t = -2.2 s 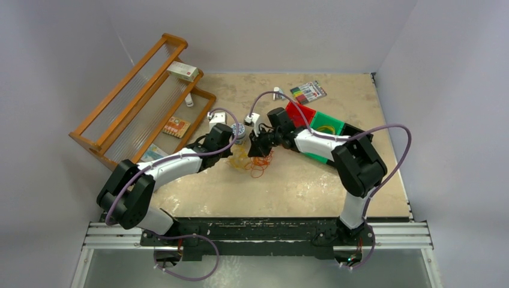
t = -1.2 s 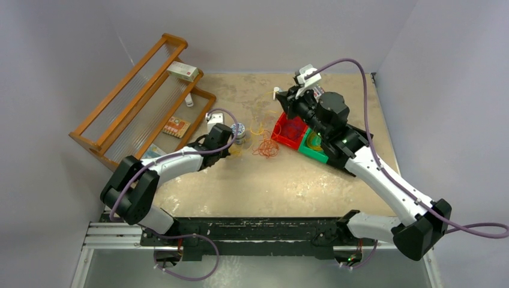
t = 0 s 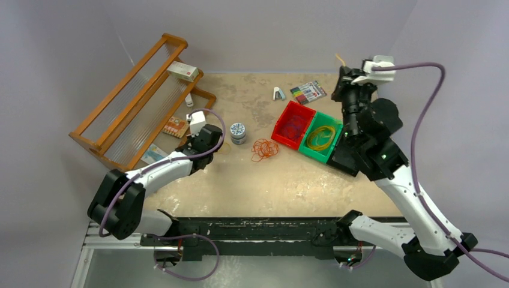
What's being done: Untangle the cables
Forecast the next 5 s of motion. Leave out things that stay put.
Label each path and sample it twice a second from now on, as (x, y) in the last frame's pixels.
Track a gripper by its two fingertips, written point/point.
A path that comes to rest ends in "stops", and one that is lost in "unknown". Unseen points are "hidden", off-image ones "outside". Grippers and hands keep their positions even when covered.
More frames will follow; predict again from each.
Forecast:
yellow cable: (328, 103) (318, 112) (314, 113) (297, 110) (283, 106) (280, 107) (281, 109) (282, 110) (282, 113) (289, 118) (297, 120)
yellow cable: (222, 148) (226, 155) (229, 160) stops
robot's left gripper: (204, 144)/(205, 144) (214, 146)/(215, 146) (215, 140)/(228, 139) (230, 122)/(244, 123) (250, 104)/(262, 109) (266, 102)/(275, 106) (275, 101)/(275, 101) (259, 108)/(260, 108) (245, 114)/(246, 114) (245, 117)/(250, 117) (246, 118)/(257, 120)
robot's right gripper: (344, 65)/(344, 65) (347, 62)/(347, 62) (326, 64)/(326, 64) (306, 68)/(306, 68) (290, 73)/(290, 73) (286, 75)/(286, 75) (285, 76)/(285, 76) (303, 74)/(303, 74) (313, 71)/(313, 71) (316, 72)/(316, 72) (320, 72)/(320, 72)

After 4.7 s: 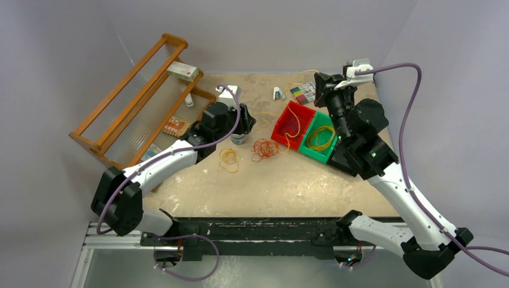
yellow cable: (293, 119) (301, 121) (310, 112) (316, 125) (324, 117) (330, 126) (326, 128) (324, 127) (324, 128) (322, 131) (321, 132)
robot's left gripper: (246, 118)/(255, 120) (247, 120)/(259, 123) (250, 121)/(262, 125) (242, 123)/(254, 125) (237, 124)/(250, 125) (235, 126)/(247, 126) stops
robot's right gripper: (318, 72)/(318, 72) (320, 75)/(320, 75) (327, 75)/(327, 75) (339, 74)/(339, 74) (352, 72)/(352, 72) (361, 73)/(361, 73) (354, 76)/(354, 76) (347, 84)/(347, 84) (339, 93)/(339, 93) (337, 100)/(337, 100) (333, 102)/(333, 102)

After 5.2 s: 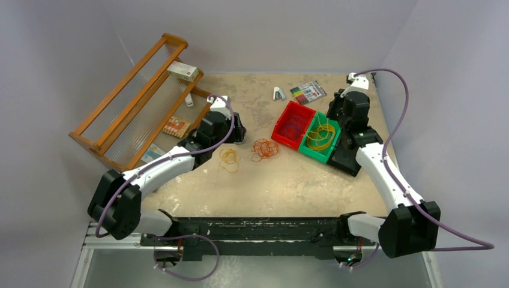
robot's right gripper: (332, 103)/(332, 103) (334, 106)/(334, 106) (333, 110)/(333, 110) (328, 119)/(328, 119) (325, 125)/(325, 125) (323, 128)/(323, 128) (321, 132)/(321, 132) (321, 131)/(321, 131) (320, 129)/(321, 129) (322, 125)/(326, 126) (325, 116)/(336, 119)

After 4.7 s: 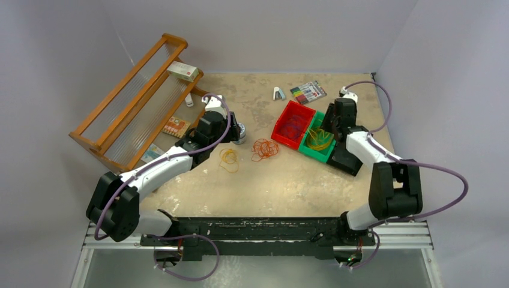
robot's left gripper: (227, 129)/(239, 128) (227, 129)/(239, 129) (227, 130)/(240, 129) (227, 130)/(240, 129) (228, 130)/(240, 129) (227, 130)/(240, 129) (226, 130)/(240, 129) (224, 136)/(237, 135) (211, 157)/(223, 156) (213, 161)/(221, 160) (220, 158)/(221, 158)
robot's right gripper: (324, 122)/(330, 124) (320, 116)/(332, 117) (308, 128)/(318, 128) (313, 131)/(315, 131) (316, 134)/(316, 134) (316, 131)/(319, 131) (318, 117)/(327, 118) (309, 117)/(317, 117) (292, 120)/(300, 118) stops

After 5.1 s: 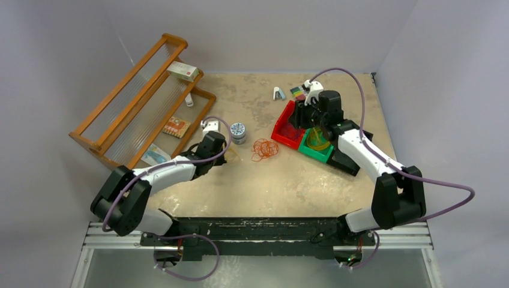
yellow cable: (231, 154) (235, 143) (240, 143) (240, 146) (239, 145) (233, 138) (227, 132) (231, 132) (242, 138) (247, 142) (247, 143)
robot's left gripper: (221, 156)/(221, 156) (228, 135)/(229, 135) (231, 139)/(231, 139) (231, 138)/(232, 138) (225, 135)/(226, 135) (209, 128)/(210, 128) (206, 123)/(207, 123) (218, 126)/(218, 126) (233, 129)/(233, 129) stops
robot's right gripper: (288, 119)/(296, 117) (261, 123)/(271, 117) (244, 136)/(254, 129) (237, 143)/(246, 136) (246, 137)/(249, 136) (255, 135)/(256, 135) (256, 129)/(262, 127) (249, 129)/(259, 120) (248, 134)/(256, 117) (242, 134)/(249, 119) (251, 122)/(251, 122)

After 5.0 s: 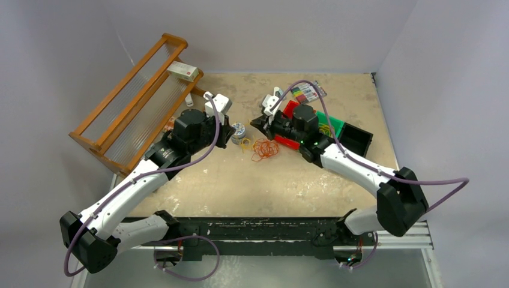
yellow cable: (247, 143) (269, 119) (299, 116) (312, 122) (318, 125) (324, 126) (328, 110) (320, 125) (321, 128) stops
robot's left gripper: (234, 128)/(235, 129) (233, 120)/(243, 126) (229, 119)/(240, 123) (228, 119)/(239, 123) (227, 120)/(239, 123) (226, 121)/(238, 124) stops
robot's right gripper: (250, 122)/(250, 122) (275, 105)/(275, 105) (320, 97)/(320, 97) (336, 100)/(336, 100) (345, 104)/(345, 104) (349, 101)/(349, 101) (352, 91)/(352, 91) (345, 96)/(345, 96) (347, 106)/(347, 106) (350, 111)/(350, 111) (351, 113)/(351, 113)

